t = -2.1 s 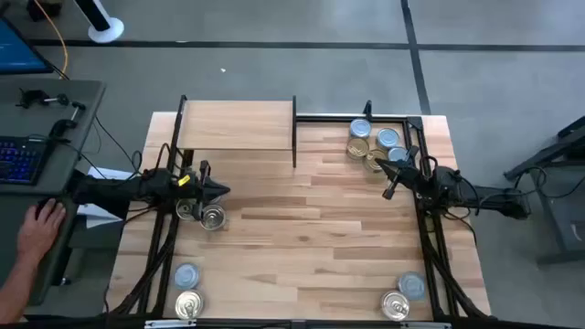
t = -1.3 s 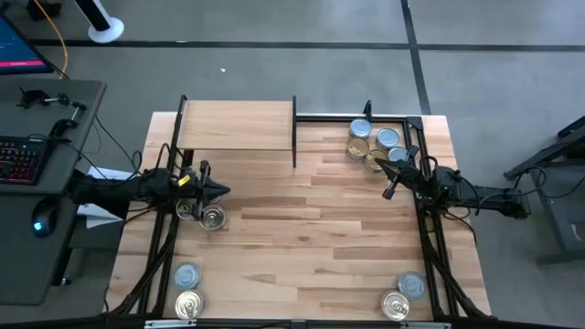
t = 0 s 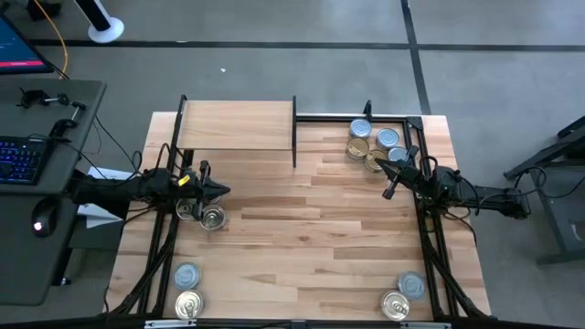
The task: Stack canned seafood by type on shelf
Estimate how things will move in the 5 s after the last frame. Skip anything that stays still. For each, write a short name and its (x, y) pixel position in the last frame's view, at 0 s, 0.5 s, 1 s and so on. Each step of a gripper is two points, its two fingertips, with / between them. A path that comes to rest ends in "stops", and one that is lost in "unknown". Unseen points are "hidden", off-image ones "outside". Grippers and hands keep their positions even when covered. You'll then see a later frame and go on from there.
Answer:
gold-lidded can: (376, 161) (376, 161) (376, 161) (376, 161) (376, 161) (376, 161) (376, 161) (376, 161) (376, 161) (376, 161) (355, 187)
robot's left gripper: (230, 190)/(230, 190) (230, 190)/(230, 190) (230, 190)/(230, 190) (230, 190)/(230, 190) (226, 185)/(226, 185) (224, 169)/(224, 169) (258, 168)/(258, 168) (284, 175)/(284, 175) (281, 169)/(281, 169) (277, 168)/(277, 168) (273, 185)/(273, 185)
robot's right gripper: (374, 159)/(374, 159) (374, 159)/(374, 159) (385, 152)/(385, 152) (364, 144)/(364, 144) (333, 119)/(333, 119) (347, 121)/(347, 121) (376, 161)/(376, 161) (380, 155)/(380, 155) (379, 161)/(379, 161) (376, 164)/(376, 164) (356, 196)/(356, 196)

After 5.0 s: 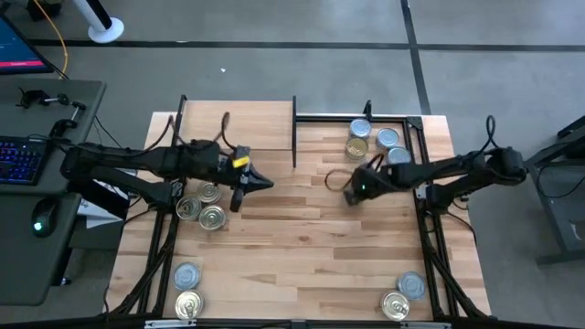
gold-lidded can: (355, 187) (318, 208) (307, 213) (305, 212) (299, 210) (293, 207) (298, 200) (310, 191) (310, 192) (309, 193) (307, 199)
robot's left gripper: (273, 185)/(273, 185) (289, 200)/(289, 200) (292, 209)/(292, 209) (302, 216)/(302, 216) (296, 215)/(296, 215) (291, 214)/(291, 214) (275, 207)/(275, 207) (288, 186)/(288, 186) (301, 191)/(301, 191) (298, 194)/(298, 194) (300, 203)/(300, 203)
robot's right gripper: (356, 196)/(356, 196) (316, 212)/(316, 212) (328, 212)/(328, 212) (323, 215)/(323, 215) (314, 211)/(314, 211) (302, 211)/(302, 211) (306, 186)/(306, 186) (329, 190)/(330, 190) (325, 187)/(325, 187) (319, 187)/(319, 187) (322, 193)/(322, 193)

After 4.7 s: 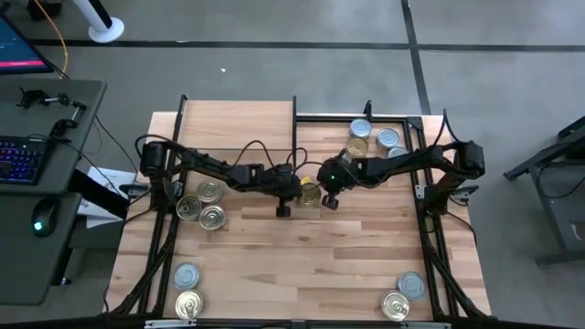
gold-lidded can: (309, 194) (306, 202) (303, 211) (301, 216) (300, 219) (298, 225) (297, 225) (297, 226) hidden hidden hidden
robot's left gripper: (298, 198)/(298, 198) (300, 207)/(300, 207) (296, 213)/(296, 213) (295, 213)/(295, 213) (277, 203)/(277, 203) (262, 198)/(262, 198) (252, 188)/(252, 188) (247, 178)/(247, 178) (225, 145)/(225, 145) (222, 143)/(222, 143) (227, 146)/(227, 146)
robot's right gripper: (321, 186)/(321, 186) (321, 199)/(321, 199) (315, 208)/(315, 208) (303, 207)/(303, 207) (309, 200)/(308, 199) (307, 222)/(297, 207) (303, 229)/(292, 215) (300, 226)/(293, 217) (266, 167)/(264, 160) (279, 116)/(280, 109) (274, 121)/(275, 113)

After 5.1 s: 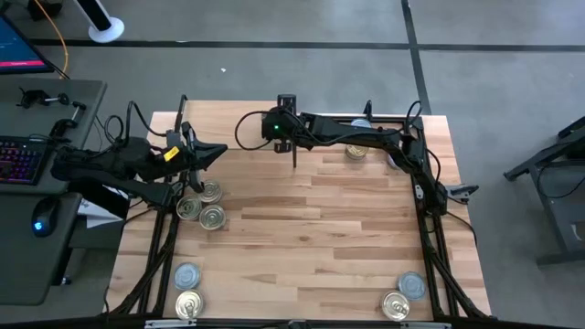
gold-lidded can: (357, 148) (357, 148) (357, 148) (357, 148) (357, 148) (346, 158) (320, 184) (300, 211) (292, 223) stops
robot's left gripper: (228, 146)/(228, 146) (228, 146)/(228, 146) (228, 143)/(228, 143) (233, 150)/(233, 150) (239, 148)/(239, 148) (255, 163)/(255, 163) (274, 188)/(274, 188) (279, 214)/(279, 214) (289, 225)/(289, 225) (287, 226)/(287, 226) (285, 228)/(285, 228)
robot's right gripper: (274, 122)/(275, 113) (274, 132)/(275, 116) (275, 131)/(279, 115) (332, 151)/(332, 150) (355, 140)/(355, 140) (348, 157)/(348, 157) (320, 208)/(320, 208) (297, 217)/(297, 217) (311, 223)/(311, 223) (305, 221)/(305, 221) (294, 222)/(294, 222)

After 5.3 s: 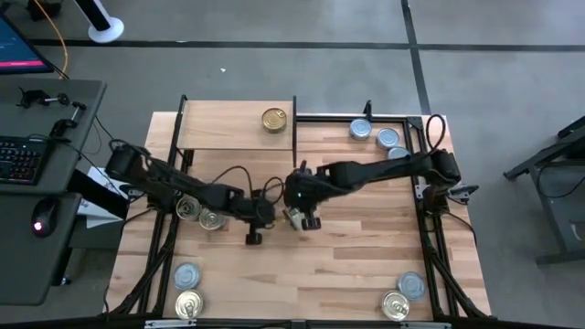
gold-lidded can: (293, 219) (297, 222) (300, 224) (296, 211) (284, 153) (274, 111) stops
robot's left gripper: (270, 222)/(270, 222) (257, 210)/(257, 210) (259, 204)/(259, 204) (261, 203)/(261, 203) (248, 169)/(248, 169) (251, 167)/(251, 167) (251, 166)/(251, 166) (251, 167)/(251, 167) (251, 167)/(251, 167) (251, 168)/(251, 168) (263, 169)/(263, 169)
robot's right gripper: (294, 205)/(294, 204) (294, 211)/(304, 200) (293, 227)/(306, 218) (297, 219)/(302, 214) (287, 150)/(291, 147) (272, 112)/(276, 114) (272, 107)/(281, 112) (270, 119)/(279, 124) (271, 126)/(281, 130) (283, 129)/(292, 129) (343, 181)/(355, 174)

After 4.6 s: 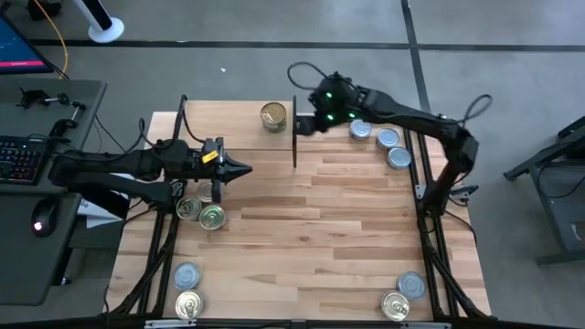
blue-topped can: (399, 158) hidden hidden hidden hidden (321, 204) (296, 219) (296, 219) stops
robot's left gripper: (253, 169)/(253, 169) (264, 169)/(264, 169) (264, 169)/(264, 169) (264, 168)/(264, 168) (258, 194)/(258, 194) (278, 202)/(278, 202) (283, 212)/(283, 212) (288, 219)/(288, 219) (282, 219)/(282, 219) stops
robot's right gripper: (294, 136)/(303, 133) (356, 181)/(368, 177) (396, 160)/(399, 161) (397, 159)/(398, 159) (367, 180)/(367, 180) (314, 205)/(314, 205) (309, 215)/(309, 215) (311, 221)/(311, 221) (306, 218)/(306, 218) (298, 218)/(298, 218) (294, 218)/(294, 218)

